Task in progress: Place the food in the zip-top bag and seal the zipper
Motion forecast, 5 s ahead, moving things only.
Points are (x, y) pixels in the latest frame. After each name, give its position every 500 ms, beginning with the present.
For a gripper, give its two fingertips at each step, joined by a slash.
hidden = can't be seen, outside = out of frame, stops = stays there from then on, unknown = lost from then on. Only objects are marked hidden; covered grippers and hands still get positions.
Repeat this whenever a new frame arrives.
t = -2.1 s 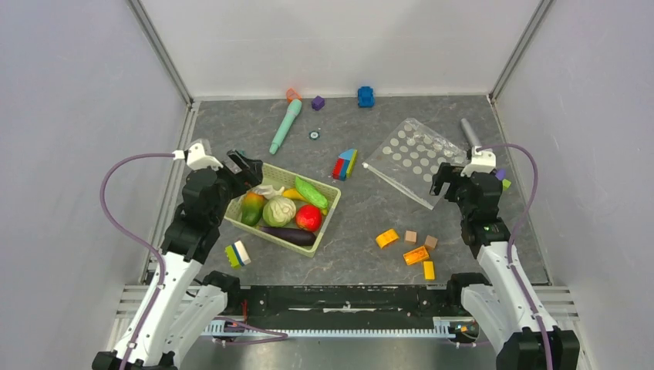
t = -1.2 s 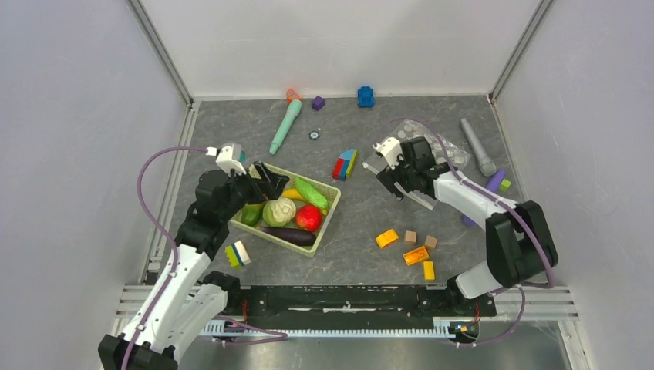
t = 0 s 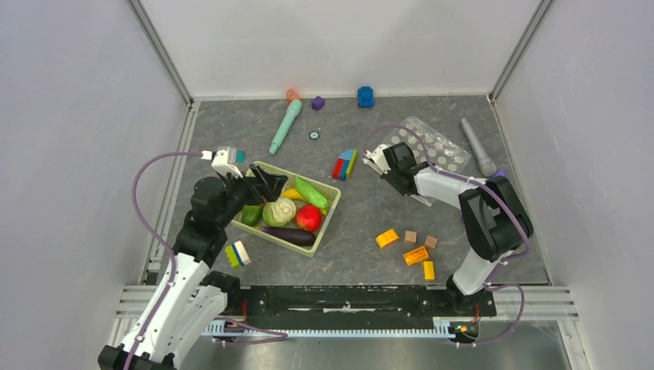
clear dotted zip-top bag: (417, 160) (415, 156) (387, 149) (380, 154) (373, 159) (366, 163) (372, 168) (378, 173) (384, 178) stops
robot's left gripper: (262, 178)/(285, 176) (267, 180)/(289, 177) (325, 178)/(350, 180) (343, 174)/(369, 176) (357, 176)/(357, 176) (373, 175)/(373, 175) (344, 170)/(344, 170) (363, 169)/(371, 170) (363, 183)/(389, 190) (319, 186)/(347, 192) (282, 190)/(309, 182)
robot's right gripper: (408, 183)/(408, 183) (411, 174)/(411, 174) (391, 171)/(391, 171) (376, 180)/(376, 180) (376, 179)/(381, 176) (373, 171)/(381, 167) (414, 154)/(416, 153) (420, 171)/(427, 170) (403, 181)/(403, 181) stops

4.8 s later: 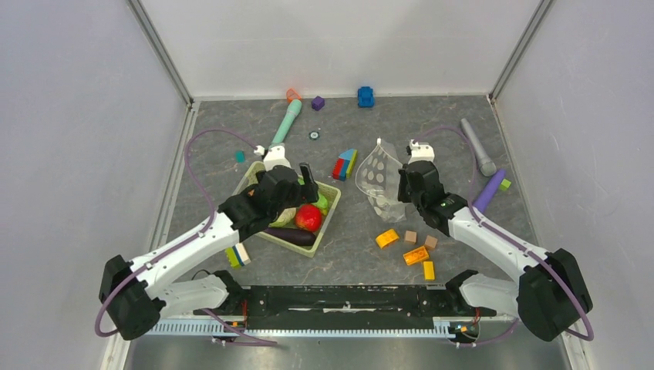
clear dotted zip-top bag: (382, 181) (382, 180) (381, 180) (381, 180) (379, 182) (374, 185) (370, 186) (371, 184) (371, 183) (367, 184) (365, 183)
light green gourd: (312, 193) (313, 194) (314, 195) (315, 195) (315, 187) (333, 175) (355, 171) (361, 184) (366, 193) stops
robot's left gripper: (288, 190)/(316, 186) (289, 188)/(311, 179) (299, 186)/(313, 179) (306, 183)/(307, 183) (302, 171)/(303, 170) (328, 165)/(329, 165) (351, 150)/(352, 151) (363, 163)/(365, 163) (356, 160)/(384, 169) (356, 165)/(384, 175) (318, 180)/(348, 185)
robot's right gripper: (402, 184)/(402, 184) (400, 184)/(400, 184) (401, 183)/(401, 183) (401, 183)/(401, 183) (398, 184)/(398, 184) (393, 184)/(393, 184) (385, 187)/(385, 187) (379, 181)/(379, 181) stops

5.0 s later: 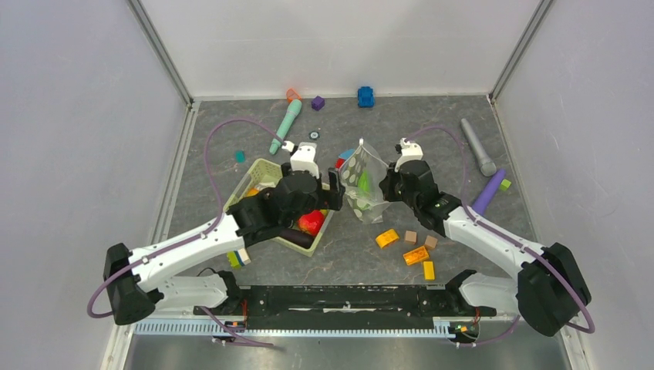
pale green cabbage: hidden hidden hidden (286, 212) (288, 205) (290, 194) (296, 182) (352, 172) (365, 172) hidden hidden
robot's left gripper: (313, 184)/(343, 187) (264, 212)/(294, 205) (263, 215)/(290, 205) (271, 214)/(296, 203) (277, 209)/(297, 200) (283, 205)/(287, 204) (290, 185)/(295, 183) (344, 173)/(351, 174) (357, 174)/(365, 175) (363, 171)/(372, 171) (365, 166)/(375, 165)

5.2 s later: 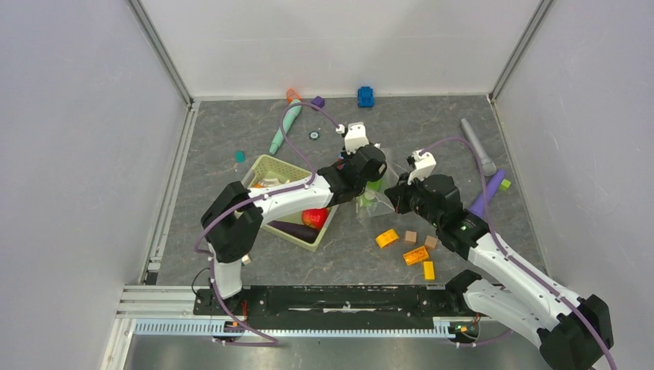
red tomato: (315, 216) (315, 216) (315, 216) (315, 216) (315, 216) (315, 216) (315, 216) (316, 203) (318, 189) (353, 180) (369, 173)
robot's left gripper: (363, 162)/(372, 160) (365, 165)/(392, 164) (356, 165)/(383, 168) (307, 193)/(336, 196) (292, 211)/(320, 212) (298, 213)/(325, 213) (302, 214)/(325, 214) (300, 207)/(320, 206) (301, 190)/(321, 190) (340, 179)/(358, 183) (359, 171)/(378, 173)

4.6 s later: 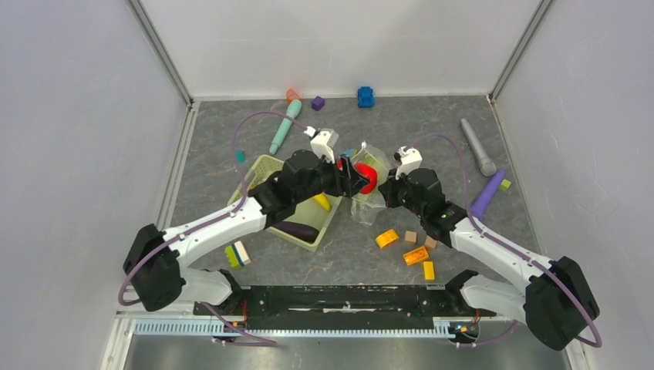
clear dotted zip-top bag: (369, 183) (369, 185) (368, 187) (365, 191) (365, 191) (367, 189) (369, 184) (371, 179) (371, 181) (379, 181) (388, 178)
light green gourd: (369, 194) (369, 195) (367, 197) (361, 202) (359, 208) (364, 210) (369, 205) (374, 199) (376, 199) (385, 199) (394, 199)
pale green cabbage: (372, 171) (372, 174) (371, 178) hidden (370, 188) (372, 187) (373, 180) (375, 172) (374, 173) (372, 172) (378, 170)
red tomato: (364, 178) (371, 172) (373, 166) (365, 174) (360, 185) (359, 185) (359, 182) (360, 179) (358, 183) (368, 183) (386, 184)
robot's left gripper: (350, 176)/(368, 180) (361, 170)/(381, 172) (359, 165)/(380, 166) (360, 165)/(388, 167) (350, 169)/(378, 174) (311, 178)/(341, 181) (277, 197)/(306, 190) (296, 190)/(321, 180) (339, 173)/(363, 167) (352, 155)/(352, 155) (359, 145)/(359, 145)
robot's right gripper: (379, 187)/(379, 187) (378, 187)/(378, 187) (376, 188)/(376, 188) (376, 189)/(376, 189) (373, 186)/(373, 186) (381, 187)/(381, 187) (404, 150)/(404, 150) (396, 153)/(396, 153) (378, 158)/(378, 158) (396, 172)/(397, 172) (422, 170)/(422, 170)

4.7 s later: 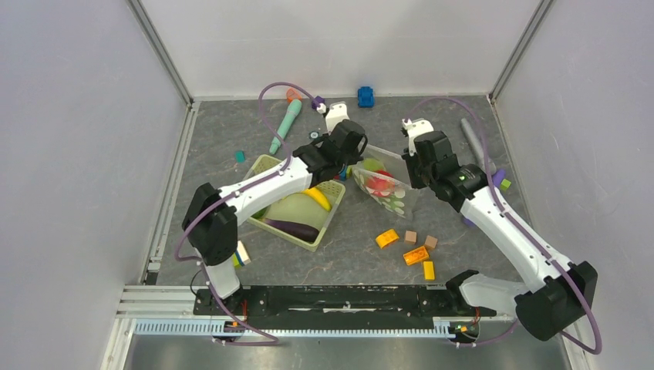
light green gourd: (390, 198) (397, 199) (402, 200) stops
pale green cabbage: (372, 171) (384, 170) (394, 169) stops
red tomato: (380, 184) (393, 183) (400, 184) (390, 186) stops
yellow banana: (310, 193) (310, 193) (310, 193) (310, 193) (310, 193) (310, 193) (310, 193) (308, 192) (305, 190) (308, 184) (333, 163)
robot's left gripper: (352, 149)/(352, 149) (371, 133)/(371, 133) (344, 162)/(372, 164) (296, 173)/(325, 170) (290, 201)/(311, 184) (296, 203)/(309, 181) (298, 201)/(306, 182) (300, 195)/(304, 186) (298, 194)/(302, 185) (291, 180)/(296, 171) (326, 153)/(333, 147)
robot's right gripper: (414, 173)/(416, 172) (428, 162)/(428, 162) (403, 179)/(403, 179) (399, 174)/(399, 174) (401, 176)/(401, 176) (402, 177)/(402, 177) (404, 178)/(404, 178) (405, 179)/(405, 179) (406, 180)/(406, 180) (404, 180)/(404, 180) (397, 179)/(397, 179)

